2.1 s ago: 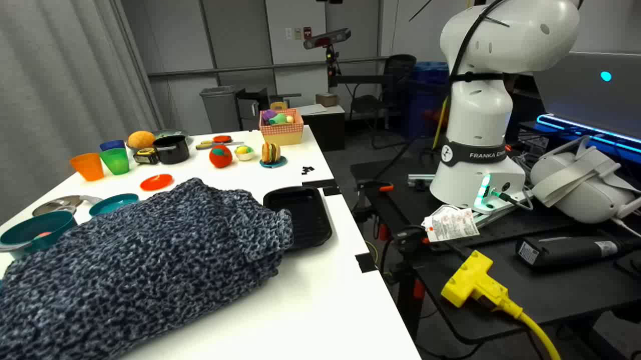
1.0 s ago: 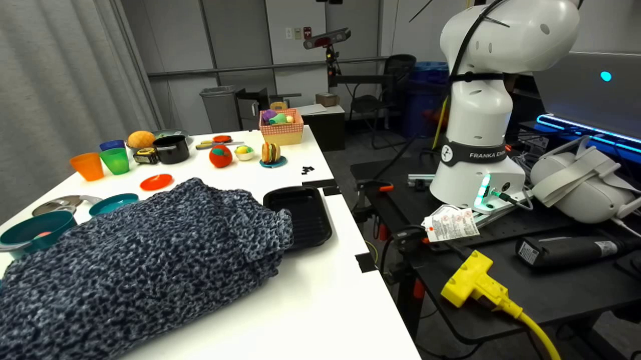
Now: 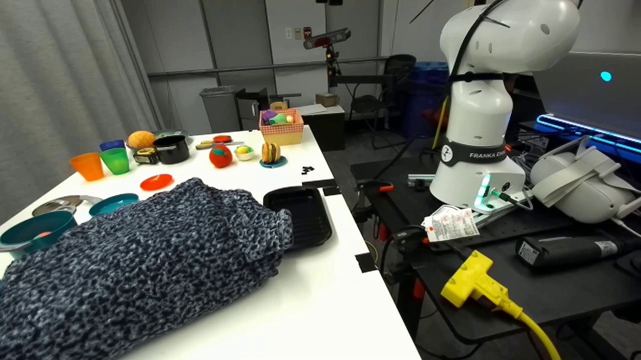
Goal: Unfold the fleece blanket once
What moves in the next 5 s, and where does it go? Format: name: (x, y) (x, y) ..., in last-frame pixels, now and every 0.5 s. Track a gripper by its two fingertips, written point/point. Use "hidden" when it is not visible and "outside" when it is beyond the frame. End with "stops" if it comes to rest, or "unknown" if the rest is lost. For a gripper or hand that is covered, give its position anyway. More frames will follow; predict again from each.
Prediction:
gripper: (321, 1)/(333, 5) (329, 1)/(347, 2) (332, 2)/(351, 3) (311, 18)/(326, 22) (265, 51)/(265, 57) (265, 62)/(265, 70) (252, 100)/(248, 113) (246, 127)/(233, 140) (245, 133)/(233, 146) (218, 154)/(200, 165) (215, 173)/(198, 185)

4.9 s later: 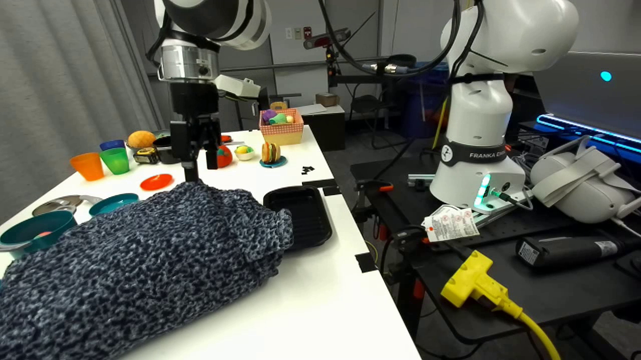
dark blue patterned fleece blanket: (138, 268) (138, 268) (138, 268) (139, 267) (144, 264) (154, 266) (167, 273) (179, 280) (185, 283) stops
gripper: (213, 168)/(195, 180) (215, 185)/(199, 198) (206, 199)/(191, 211) (194, 202)/(189, 206) (162, 186)/(161, 188) (235, 224)/(239, 228) (276, 236)/(313, 255) (240, 208)/(292, 237) (192, 163)/(222, 187) (189, 145)/(197, 161) (192, 166)/(193, 181)

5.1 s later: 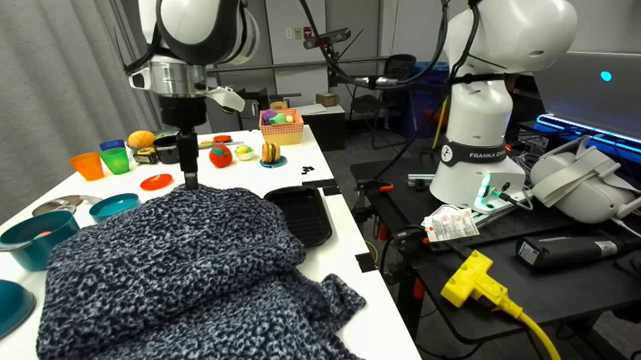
dark blue patterned fleece blanket: (185, 283) (185, 283) (185, 282) (184, 281) (178, 277) (185, 285) (199, 296) (210, 298) stops
gripper: (193, 172)/(194, 188) (195, 184)/(194, 201) (194, 198)/(192, 211) (188, 204)/(187, 208) (141, 194)/(142, 197) (163, 247)/(167, 251) (290, 346)/(301, 350) outside (217, 322)/(332, 357) (145, 236)/(201, 274) (172, 259)/(199, 296)

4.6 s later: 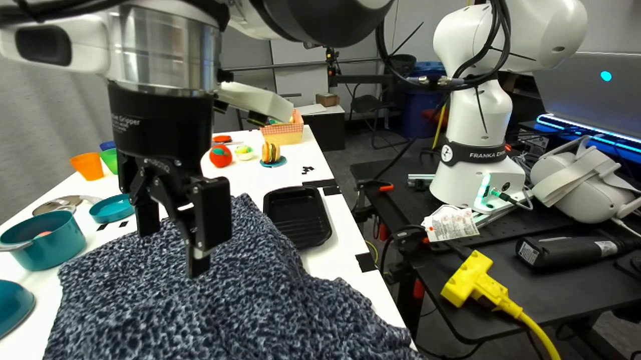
gripper: (150, 234)/(196, 270) (174, 265)/(197, 303) (164, 284)/(175, 326) (158, 315)/(160, 341) (119, 354)/(119, 356) outside outside outside (46, 334)/outside (164, 201)/(185, 242) (221, 123)/(250, 145)

